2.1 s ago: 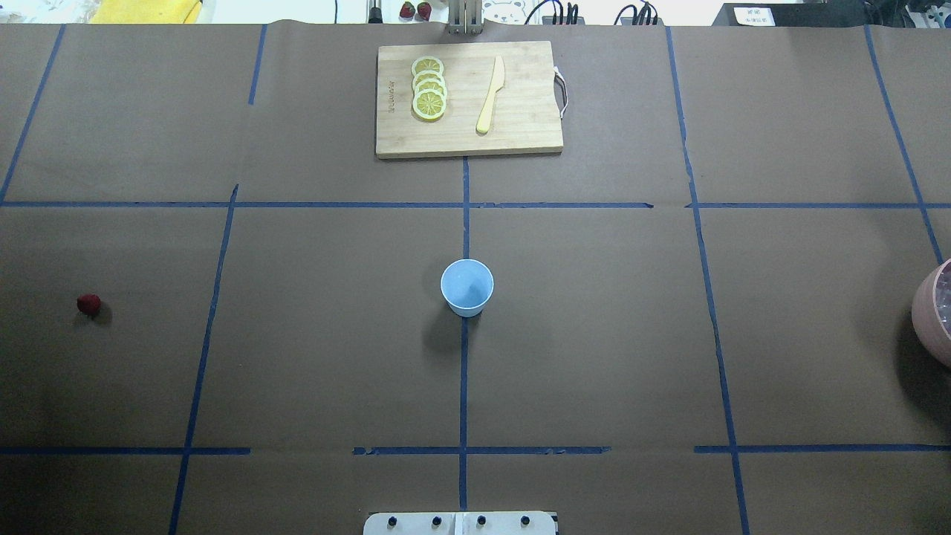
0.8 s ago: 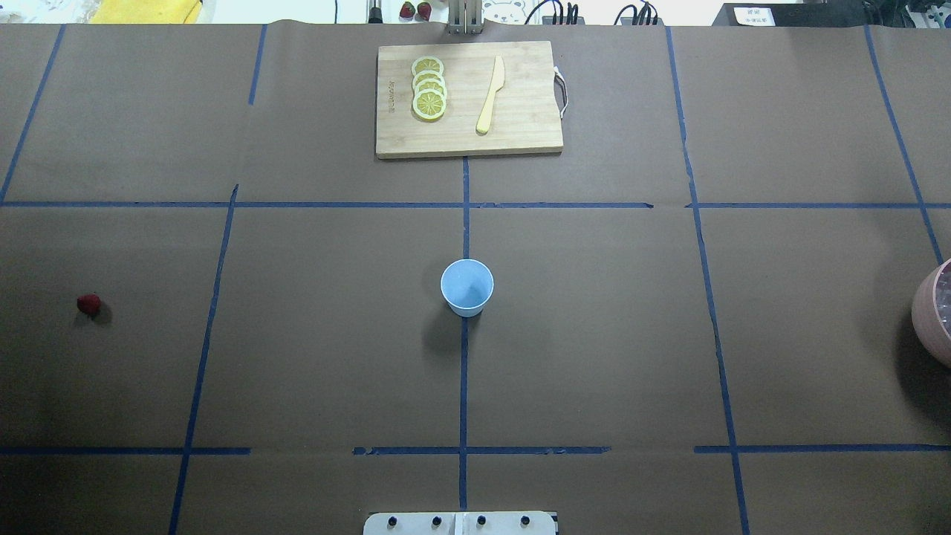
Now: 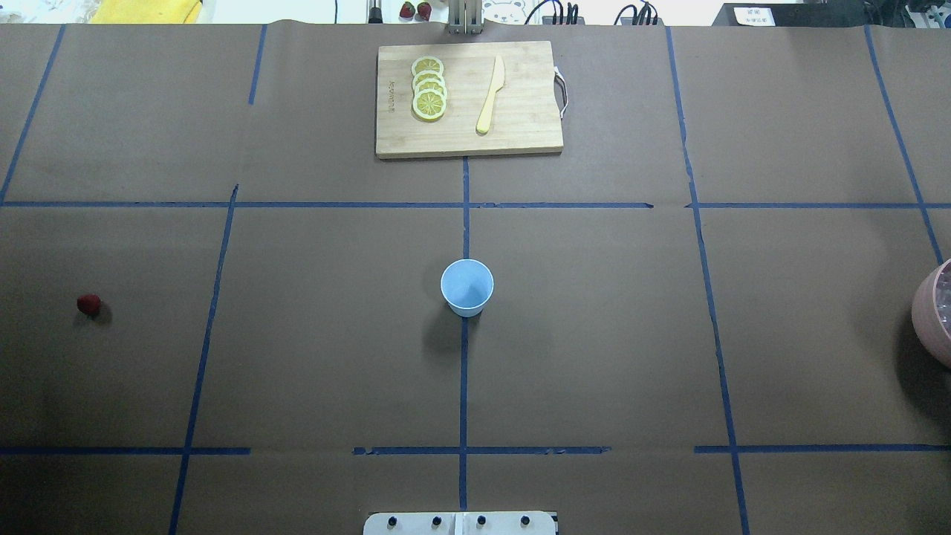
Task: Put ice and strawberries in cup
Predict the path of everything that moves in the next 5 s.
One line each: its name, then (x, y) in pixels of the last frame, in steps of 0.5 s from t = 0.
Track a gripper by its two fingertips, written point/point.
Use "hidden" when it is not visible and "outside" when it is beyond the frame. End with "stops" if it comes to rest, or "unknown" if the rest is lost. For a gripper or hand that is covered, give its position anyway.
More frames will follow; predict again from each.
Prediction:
clear ice cube: hidden hidden hidden (834, 123) (675, 186) (535, 241) (465, 268) (465, 276) (462, 289) (459, 297) (459, 297)
robot's right gripper: outside outside (936, 156)/(949, 150) (775, 147)/(789, 143) (589, 221)/(605, 219) (481, 249)/(496, 248) (458, 271)/(473, 270) (459, 275)/(474, 274) (448, 278)/(485, 274) (456, 252)/(511, 247) (587, 209)/(652, 201)

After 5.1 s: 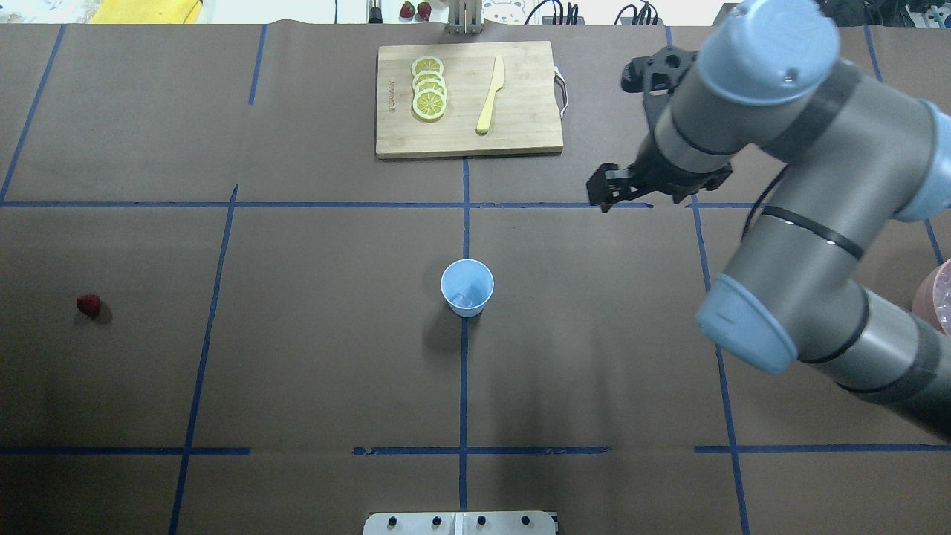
robot's right gripper: (618, 205)/(683, 196) (779, 190)/(846, 172) (927, 218)/outside outside outside outside outside outside outside outside outside

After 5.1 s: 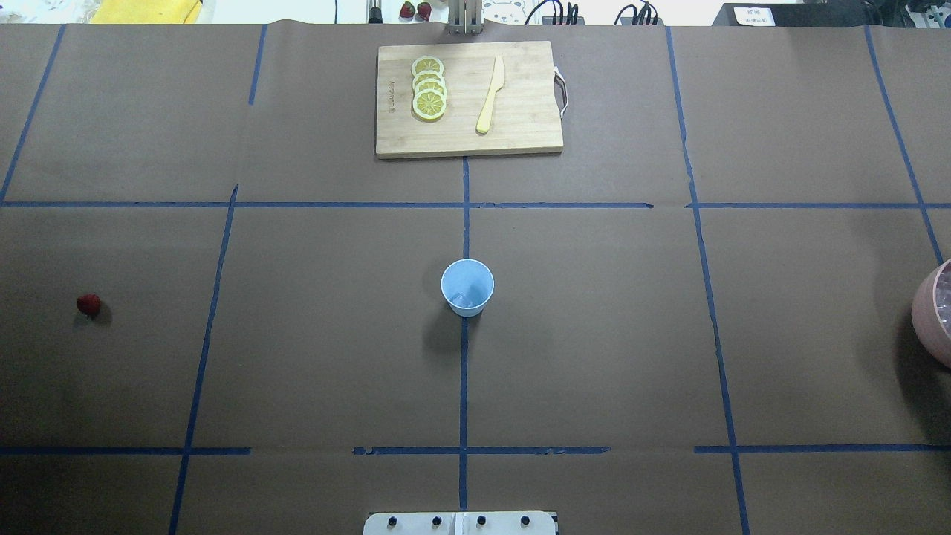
clear ice cube: hidden hidden hidden hidden hidden hidden (909, 199) (757, 165) (654, 184) (494, 244) (473, 269)
robot's right gripper: outside outside outside outside outside outside (917, 220)/(928, 214) (751, 165)/(766, 161) (566, 214)/(581, 212) (468, 265)/(482, 263) (458, 280)/(472, 278)

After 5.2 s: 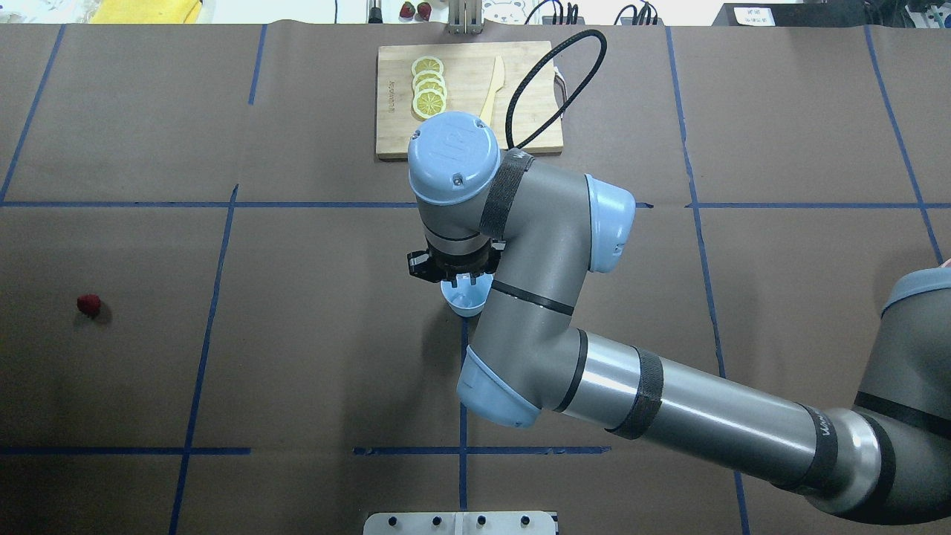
robot's right gripper: (457, 281)/(471, 279) (441, 282)/(484, 274) (472, 249)/(533, 241) (604, 203)/(666, 190) (770, 185)/(830, 165) (924, 223)/outside outside outside outside outside outside

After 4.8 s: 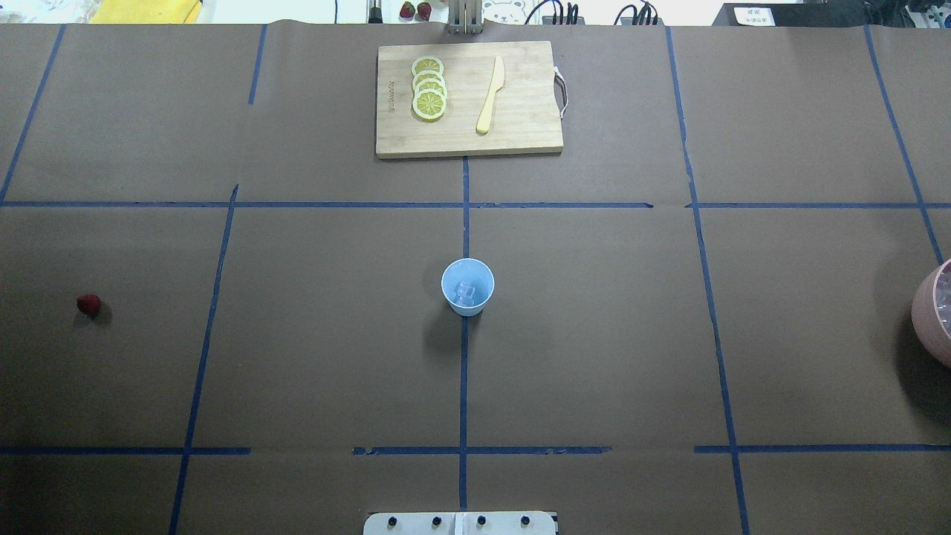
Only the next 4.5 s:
clear ice cube: hidden hidden hidden hidden hidden hidden hidden (701, 186) (575, 228) (473, 263)
robot's right gripper: outside outside outside outside outside outside (833, 160)/(847, 153) (641, 199)/(656, 195) (506, 245)/(521, 241) (461, 270)/(475, 268)

